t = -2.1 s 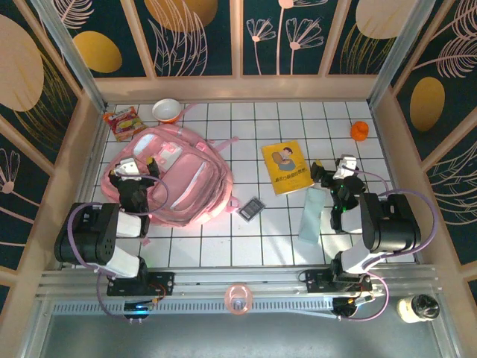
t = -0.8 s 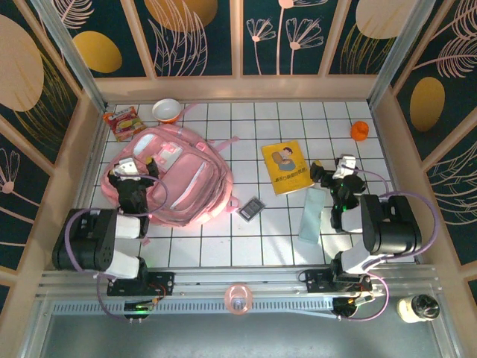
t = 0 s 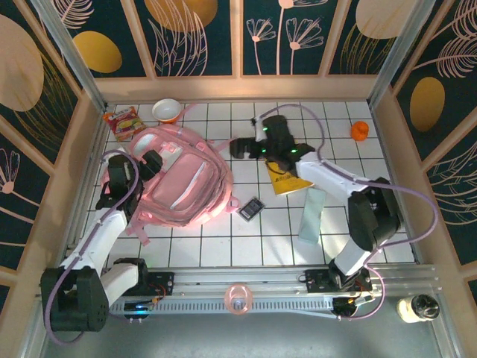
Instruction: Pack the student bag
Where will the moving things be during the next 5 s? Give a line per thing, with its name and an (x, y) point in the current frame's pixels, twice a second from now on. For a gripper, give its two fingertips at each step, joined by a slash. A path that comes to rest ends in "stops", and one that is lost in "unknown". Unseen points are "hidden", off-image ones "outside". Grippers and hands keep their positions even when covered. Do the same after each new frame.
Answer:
pink backpack: (168, 175) (168, 175) (164, 184) (184, 190) (193, 191) (199, 190) (200, 189) (199, 189) (199, 188) (202, 185) (202, 185)
small gray calculator: (251, 209) (251, 209) (251, 209) hidden hidden hidden hidden (260, 214) stops
robot's left gripper: (136, 168)/(153, 155) (152, 192)/(164, 180) (147, 196)/(158, 185) (156, 190)/(168, 181) (168, 185)/(180, 177) (169, 182)/(187, 175) (175, 154)/(193, 165) (205, 197)/(209, 215) (207, 202)/(208, 220) (207, 195)/(207, 195) (194, 174)/(194, 174)
robot's right gripper: (234, 146)/(256, 144) (211, 180)/(226, 180) (201, 205)/(213, 206) (195, 231)/(208, 232) (199, 234)/(212, 235) (205, 223)/(223, 225) (223, 198)/(239, 202) (236, 196)/(250, 201) (239, 196)/(251, 201) (253, 194)/(265, 198) (263, 195)/(275, 189)

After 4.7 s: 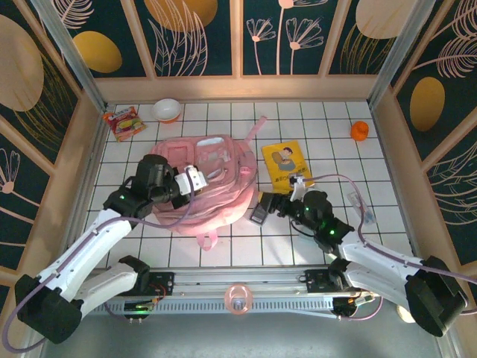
pink backpack: (204, 184) (200, 186) (199, 186) (198, 187) (200, 183) (202, 180) (203, 180) (203, 179) (203, 178) (198, 175) (191, 171)
robot's left gripper: (200, 183)/(201, 183) (192, 173)/(193, 173) (192, 173)/(192, 173) (191, 174)/(191, 174) (190, 171)/(190, 171) (191, 170)/(191, 170) (194, 168)/(194, 168) (194, 167)/(194, 168) (193, 168)/(193, 168) (193, 164)/(193, 164) (193, 158)/(193, 158)
robot's right gripper: (261, 193)/(273, 192) (258, 198)/(268, 190) (246, 192)/(253, 182) (253, 187)/(253, 187) (252, 189)/(252, 189) (238, 206)/(238, 206) (234, 209)/(235, 207) (236, 205)/(237, 203) (235, 200)/(235, 200) (221, 204)/(221, 204) (214, 198)/(214, 198)

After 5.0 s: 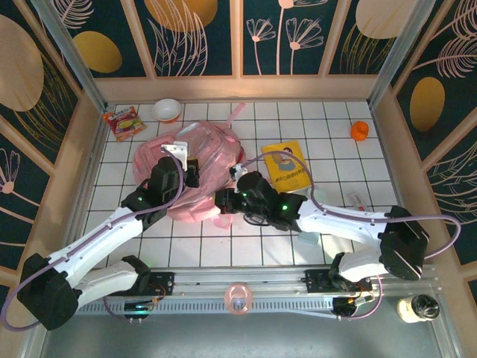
pink backpack: (191, 171) (199, 174) (205, 176) (207, 179) (207, 179) (205, 177) stops
robot's left gripper: (193, 159)/(193, 159) (197, 157)/(198, 157) (212, 164)/(212, 165) (206, 158)/(214, 162) (198, 176)/(208, 179) (205, 196)/(211, 198) (193, 191)/(195, 191) (208, 190)/(214, 192) (202, 189)/(205, 190) (193, 185)/(197, 185) (201, 194)/(209, 195)
robot's right gripper: (215, 198)/(215, 198) (207, 205)/(217, 206) (228, 186)/(239, 195) (225, 181)/(226, 181) (222, 181)/(223, 181) (215, 176)/(216, 176) (216, 177)/(216, 177) (213, 174)/(214, 174) stops

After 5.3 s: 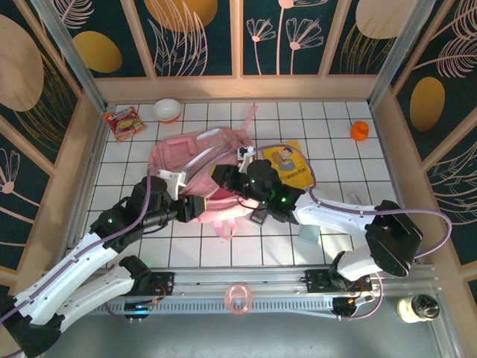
pink backpack: (204, 175) (204, 175) (204, 175) (209, 175) (216, 174) (215, 172) (223, 178) (232, 181) (203, 177) (193, 167) (203, 177)
robot's left gripper: (196, 200)/(205, 201) (200, 206)/(209, 207) (205, 204)/(210, 204) (191, 201)/(192, 201) (197, 197)/(197, 197) (193, 196)/(193, 196) (170, 180)/(170, 180) (155, 164)/(167, 160) (134, 146)/(149, 140) (143, 152)/(157, 148) (166, 166)/(177, 162)
robot's right gripper: (211, 171)/(211, 171) (211, 171)/(212, 171) (211, 170)/(211, 170) (217, 168)/(217, 168) (215, 161)/(220, 166) (214, 167)/(214, 167) (231, 144)/(231, 144) (218, 145)/(218, 146) (190, 154)/(190, 154) (182, 171)/(188, 177) (199, 203)/(212, 210)

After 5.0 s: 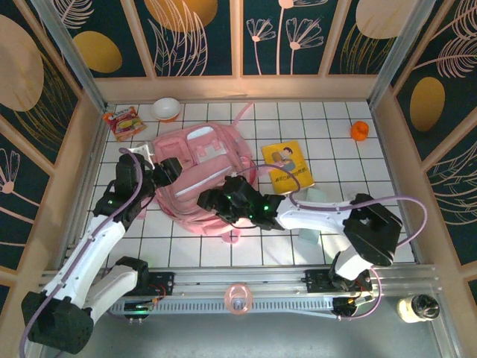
pink backpack: (203, 177) (209, 183) (201, 183) (196, 184) (191, 187) stops
yellow book: (287, 167) (287, 167) (287, 167) (287, 167) (287, 167) (287, 167) (287, 167) (287, 167) (285, 167) (277, 168) (276, 169)
robot's left gripper: (165, 166)/(177, 162) (187, 175)/(196, 171) (176, 187)/(181, 184) (169, 185)/(175, 181) (168, 166)/(178, 161) (211, 155)/(222, 152) (237, 161)/(246, 158) (257, 167)/(265, 165) (262, 174)/(269, 171) (263, 172)/(271, 170) (251, 173)/(260, 170)
robot's right gripper: (199, 202)/(212, 210) (213, 218)/(223, 222) (222, 215)/(238, 220) (235, 190)/(246, 193) (208, 213)/(221, 214) (260, 155)/(272, 160) (277, 165)/(289, 169) (287, 155)/(299, 160) (295, 165)/(303, 169) (284, 169)/(292, 172) (286, 165)/(296, 169)

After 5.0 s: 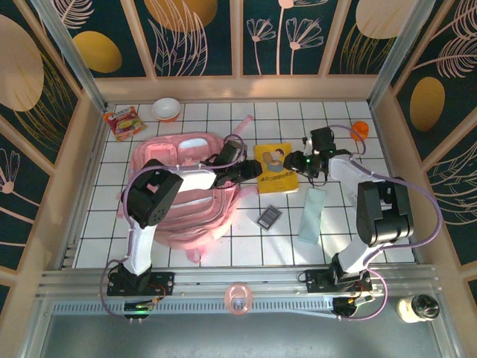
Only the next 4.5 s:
pink backpack: (188, 189) (187, 189) (186, 189) (186, 189) (186, 189) (186, 189) (186, 189) (183, 189) (175, 189) (165, 189)
yellow book: (276, 169) (275, 168) (274, 166) (275, 167) (276, 168) (272, 166) (269, 164) (258, 162) (247, 162) (247, 162)
robot's left gripper: (251, 173)/(260, 170) (253, 175)/(261, 173) (256, 175)/(264, 173) (262, 166)/(270, 164) (248, 174)/(256, 171) (253, 177)/(261, 174) (253, 175)/(261, 172) (250, 169)/(258, 166) (226, 172)/(235, 169) (208, 170)/(218, 167)
robot's right gripper: (286, 165)/(296, 170) (285, 170)/(296, 174) (286, 171)/(293, 174) (277, 172)/(284, 175) (286, 163)/(298, 168) (289, 173)/(298, 177) (284, 172)/(290, 175) (264, 173)/(269, 176) stops

